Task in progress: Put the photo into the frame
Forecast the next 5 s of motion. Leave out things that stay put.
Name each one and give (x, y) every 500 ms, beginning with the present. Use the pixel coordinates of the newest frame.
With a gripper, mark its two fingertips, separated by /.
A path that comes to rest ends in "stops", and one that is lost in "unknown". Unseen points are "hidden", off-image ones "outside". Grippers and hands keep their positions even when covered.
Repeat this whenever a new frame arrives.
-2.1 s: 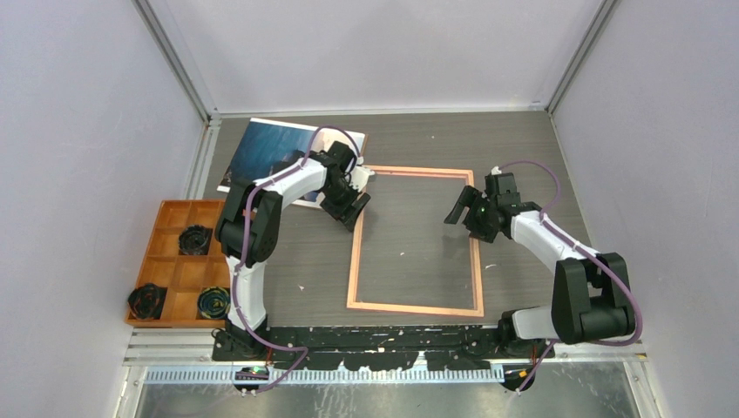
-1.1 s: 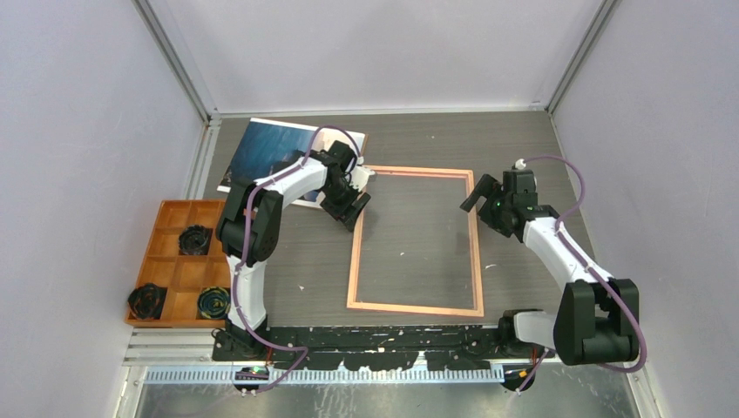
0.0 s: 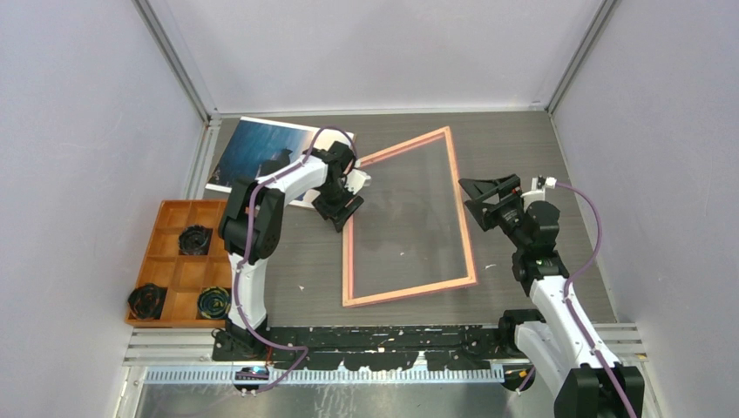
pink wooden picture frame: (404, 217) (395, 211) (388, 207) (386, 207) (384, 207) (376, 211) (372, 209) (376, 207) (393, 200) (405, 209) (408, 214)
clear plastic sheet: (404, 217) (395, 211) (388, 207) (384, 207) (383, 207) (373, 210) (368, 208) (373, 206) (391, 197) (400, 202) (400, 201)
robot's left gripper: (329, 220)/(342, 231) (328, 220)/(341, 231) (328, 220)/(341, 231) (332, 221)/(345, 232) (332, 221)/(347, 233) (327, 197)/(348, 216) (350, 206)/(368, 227) (355, 219)/(371, 246) (354, 216)/(354, 217) (360, 226)/(361, 227) (356, 215)/(356, 215)
robot's right gripper: (459, 182)/(464, 201) (446, 167)/(442, 184) (433, 157)/(421, 175) (408, 171)/(403, 194) (407, 170)/(405, 191) (398, 172)/(396, 189) (392, 174)/(391, 188) (394, 176)/(393, 189) (412, 182)/(412, 196) (422, 200)/(423, 213) (424, 210)/(425, 223)

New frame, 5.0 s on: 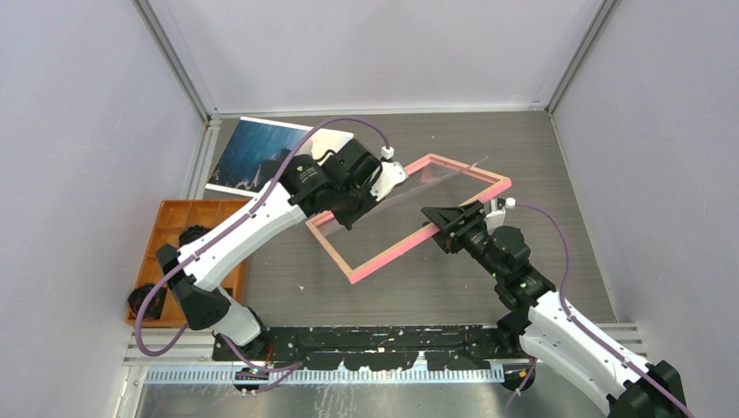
pink wooden picture frame: (408, 214) (408, 231) (406, 233) (406, 232) (399, 240) (390, 241) stops
clear plastic sheet: (401, 201) (391, 194) (393, 195) (396, 185) (376, 207) (343, 191) (349, 194) (359, 227) (363, 233) (368, 240) (367, 239)
robot's left gripper: (356, 216)/(356, 216) (362, 207)/(362, 207) (363, 207)/(363, 208) (362, 181)/(362, 182) (339, 175)/(339, 176) (323, 168)/(323, 169) (328, 184)/(329, 185) (365, 244)/(365, 245) (380, 256)/(380, 257) (376, 263)/(389, 283) (320, 190)/(339, 202)
robot's right gripper: (424, 209)/(425, 222) (435, 229)/(439, 238) (440, 244)/(445, 250) (447, 256)/(453, 262) (450, 257)/(457, 261) (446, 241)/(458, 243) (436, 210)/(465, 222) (432, 216)/(443, 241) (425, 224)/(436, 250) (420, 233)/(427, 250) (422, 236)/(427, 245)

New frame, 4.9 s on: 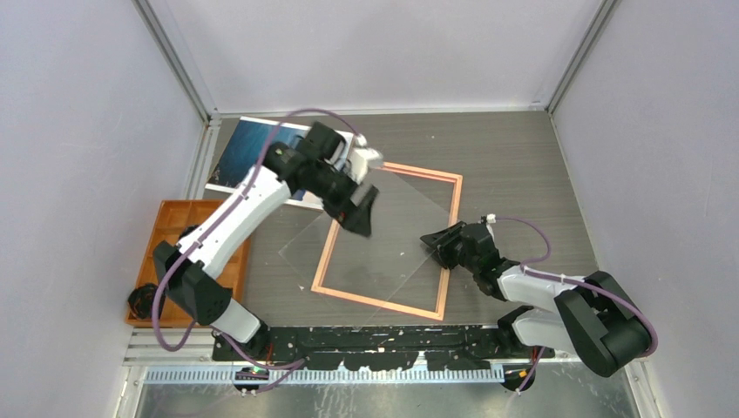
clear plastic sheet: (368, 240) (365, 237) (367, 238) (368, 240) (368, 243) (367, 244) (366, 242) (367, 241) (377, 239) (382, 238) (387, 234)
robot's left gripper: (353, 217)/(371, 234) (292, 208)/(308, 220) (292, 212)/(305, 224) (299, 231)/(311, 242) (303, 233)/(314, 245) (303, 239)/(315, 250) (306, 242)/(317, 252) (306, 245)/(317, 254) (304, 218)/(320, 230) (305, 226)/(318, 234) (309, 228)/(319, 234)
robot's right gripper: (422, 237)/(428, 248) (418, 236)/(421, 241) (418, 228)/(419, 232) (411, 218)/(417, 235) (413, 234)/(425, 250) (399, 251)/(414, 267) (408, 255)/(416, 264) (405, 253)/(405, 253) (423, 224)/(424, 224) (425, 239)/(425, 240) (430, 233)/(431, 234)

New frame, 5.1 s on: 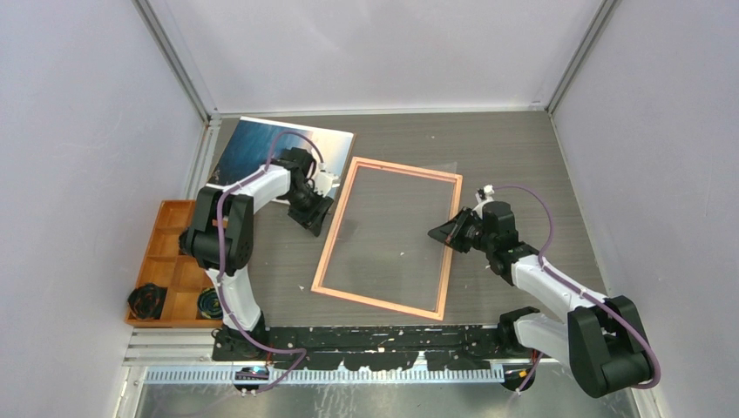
robot's left gripper: (309, 228)/(319, 234) (312, 228)/(321, 234) (316, 229)/(323, 234) (319, 231)/(325, 234) (321, 232)/(325, 235) (322, 233)/(325, 235) (322, 234)/(326, 236) (325, 235)/(327, 237) (326, 237)/(328, 238) stops
robot's right gripper: (430, 233)/(431, 233) (425, 228)/(425, 228) (420, 226)/(420, 226) (420, 223)/(420, 223) (424, 224)/(424, 224) (425, 225)/(425, 225) (424, 219)/(424, 219) (422, 212)/(422, 212) (425, 213)/(425, 213) (431, 223)/(431, 223) (429, 229)/(429, 229)

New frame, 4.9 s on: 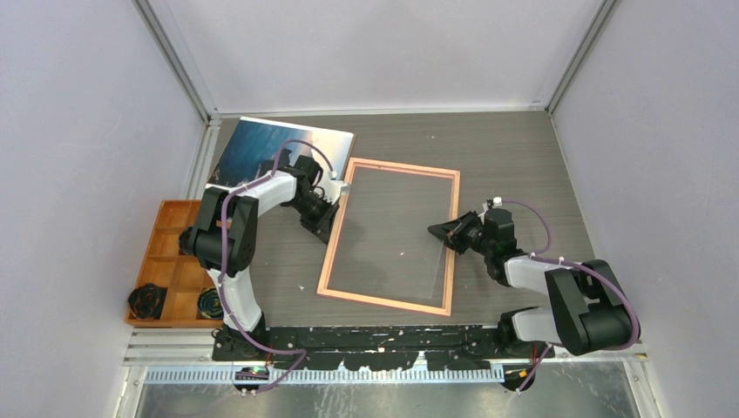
clear plastic sheet: (390, 236) (389, 227) (381, 219) (380, 217) (385, 225) (389, 231) (391, 231) (391, 232) (391, 228) stops
robot's left gripper: (328, 241)/(329, 242) (328, 242)/(329, 243) (320, 240)/(320, 241) (314, 238)/(315, 238) (314, 238)/(315, 238) (314, 238)/(315, 238) (316, 239)/(317, 239) (320, 240)/(320, 240) (326, 241)/(327, 241) stops
robot's right gripper: (429, 229)/(429, 229) (425, 218)/(425, 218) (424, 209)/(424, 209) (421, 206)/(421, 207) (425, 221)/(425, 221) (430, 225)/(430, 225) (434, 225)/(434, 226) (433, 226)/(433, 226) (433, 219)/(433, 219) stops

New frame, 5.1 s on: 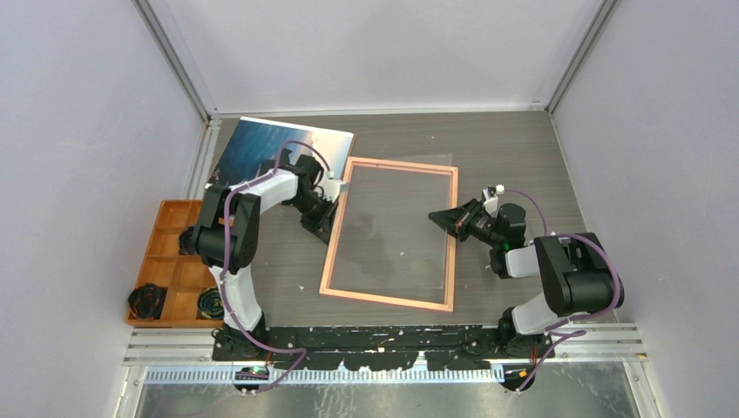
robot's right gripper: (429, 215)/(429, 215) (428, 218)/(428, 218) (424, 211)/(424, 212) (423, 210)/(423, 210) (425, 214)/(425, 215) (422, 215)/(422, 216) (424, 216)/(424, 217) (420, 221)/(424, 226) (418, 218)/(426, 226) (414, 219)/(431, 227) (414, 223)/(433, 231)

